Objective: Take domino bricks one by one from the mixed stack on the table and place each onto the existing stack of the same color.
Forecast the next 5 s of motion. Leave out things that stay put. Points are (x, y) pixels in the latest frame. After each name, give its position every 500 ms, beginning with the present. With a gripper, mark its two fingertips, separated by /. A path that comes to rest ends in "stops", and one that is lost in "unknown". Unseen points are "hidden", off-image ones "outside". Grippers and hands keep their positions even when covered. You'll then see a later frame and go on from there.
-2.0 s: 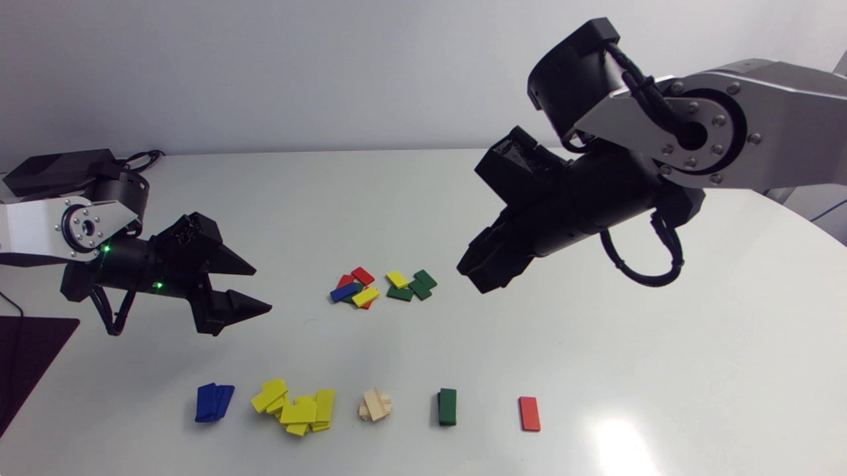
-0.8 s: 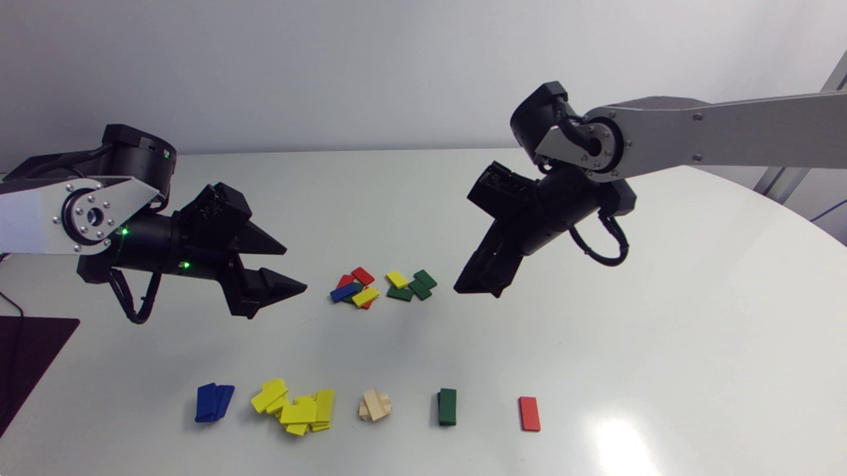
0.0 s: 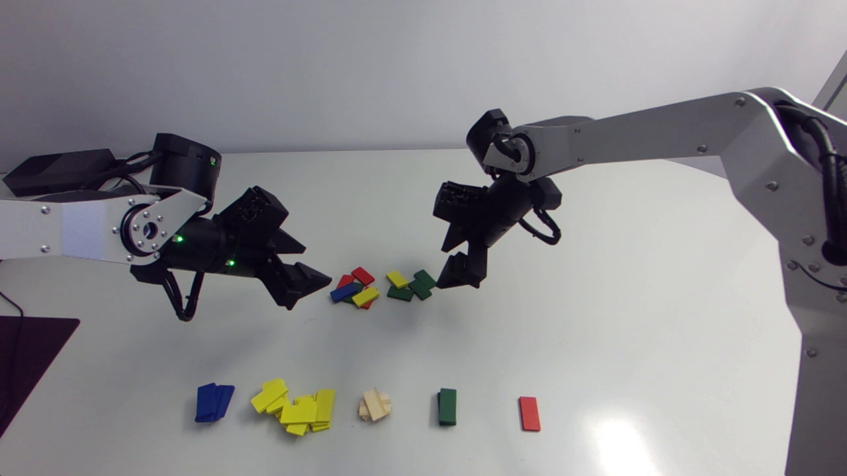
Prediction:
robot's left gripper: (304, 253)/(331, 289) (310, 257)/(338, 291) (316, 260)/(345, 294) (306, 265)/(336, 298) (302, 268)/(332, 299) (300, 265)/(330, 296) stops
robot's right gripper: (438, 293)/(444, 254) (433, 296)/(429, 259) (428, 302)/(421, 266) (426, 305)/(419, 269) (423, 301)/(416, 266) (428, 308)/(419, 275) (435, 319)/(425, 284) (430, 321)/(420, 282) (415, 299)/(409, 265) (421, 303)/(416, 271) (432, 321)/(425, 286)

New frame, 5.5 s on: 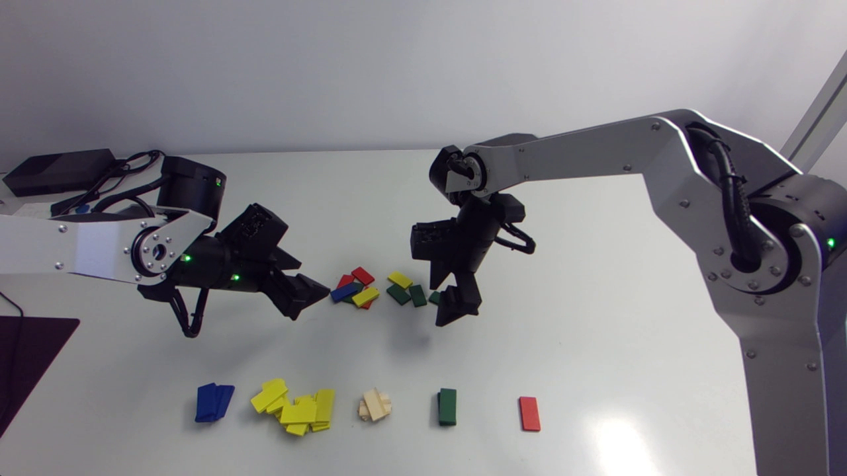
green domino brick: (439, 299) (441, 300) (443, 305) (449, 297) hidden hidden (478, 346) stops
robot's left gripper: (301, 269)/(331, 300) (302, 269)/(332, 300) (302, 269)/(332, 300) (303, 267)/(333, 300) (315, 278)/(346, 314) (317, 287)/(349, 326) (318, 285)/(350, 324) (319, 282)/(351, 321) (315, 284)/(348, 322) (318, 295)/(349, 331) (331, 293)/(362, 330)
robot's right gripper: (439, 330)/(433, 290) (437, 324)/(441, 285) (443, 316)/(445, 304) (450, 282)/(453, 273) (464, 330)/(470, 321) (479, 346)/(486, 338) (472, 350)/(497, 324) (487, 348)/(490, 301) (488, 351)/(469, 304) (496, 365)/(466, 320) (501, 368)/(464, 327)

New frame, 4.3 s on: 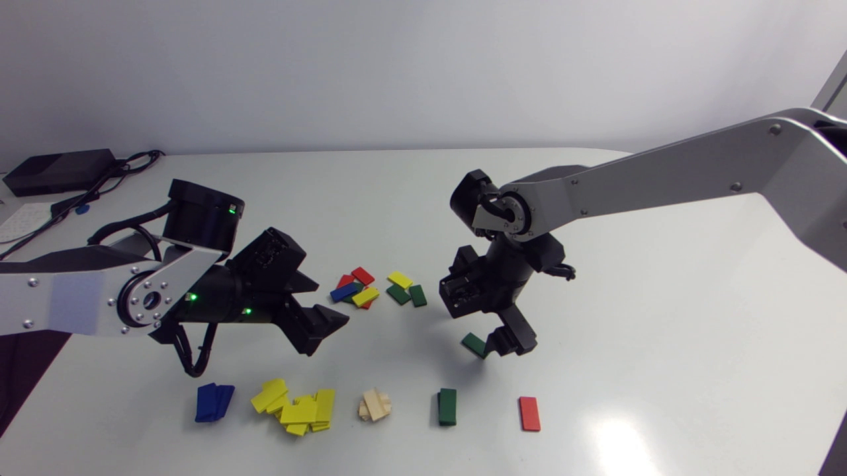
green domino brick: (476, 345) (476, 345) (476, 345) (476, 347) (472, 349) (456, 356) (432, 392) (440, 404) (442, 400) hidden hidden
robot's left gripper: (317, 290)/(349, 328) (329, 292)/(360, 329) (332, 294)/(363, 330) (335, 297)/(366, 333) (336, 297)/(367, 333) (336, 296)/(367, 331) (330, 285)/(364, 319) stops
robot's right gripper: (490, 358)/(464, 312) (502, 367)/(466, 325) (502, 369)/(463, 329) (502, 368)/(464, 334) (489, 363)/(470, 346) (463, 368)/(446, 345) (438, 409)/(431, 380) (446, 422)/(443, 393) (450, 417)/(450, 388) (450, 419)/(453, 390) (450, 427)/(452, 398)

